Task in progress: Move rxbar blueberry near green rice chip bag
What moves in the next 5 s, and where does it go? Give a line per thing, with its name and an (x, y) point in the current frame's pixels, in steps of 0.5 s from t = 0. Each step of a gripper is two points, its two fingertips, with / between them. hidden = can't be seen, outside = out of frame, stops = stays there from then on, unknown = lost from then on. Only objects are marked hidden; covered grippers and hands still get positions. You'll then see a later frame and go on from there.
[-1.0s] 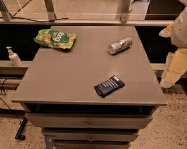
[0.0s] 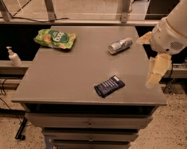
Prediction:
dark blue RXBAR blueberry bar: (110, 86) (110, 86) (110, 86) (110, 86) (110, 86) (108, 83) (108, 81) (112, 77) (112, 76) (98, 64) (87, 56)
robot gripper with yellow fingers: (149, 86)/(137, 42) (137, 90)/(126, 48) (126, 94)/(115, 55) (117, 96)/(108, 62) (113, 95)/(107, 69) (112, 88)/(108, 72) (111, 85)/(108, 73) (115, 81)/(112, 69) (114, 80)/(111, 68) (100, 68)/(97, 58) (89, 59)/(86, 49)

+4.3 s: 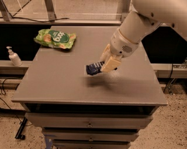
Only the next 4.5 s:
dark blue RXBAR blueberry bar: (101, 67) (90, 58) (80, 50) (72, 44) (71, 44) (72, 47) (73, 49) (73, 50) stops
robot gripper with yellow fingers: (103, 71)/(101, 60) (92, 62)/(89, 52) (82, 53)/(78, 44) (74, 46)/(71, 38) (72, 46)/(70, 38) (74, 49)/(71, 40) (77, 51)/(73, 37) (81, 53)/(76, 31) (84, 54)/(78, 24) (101, 53)/(98, 20)

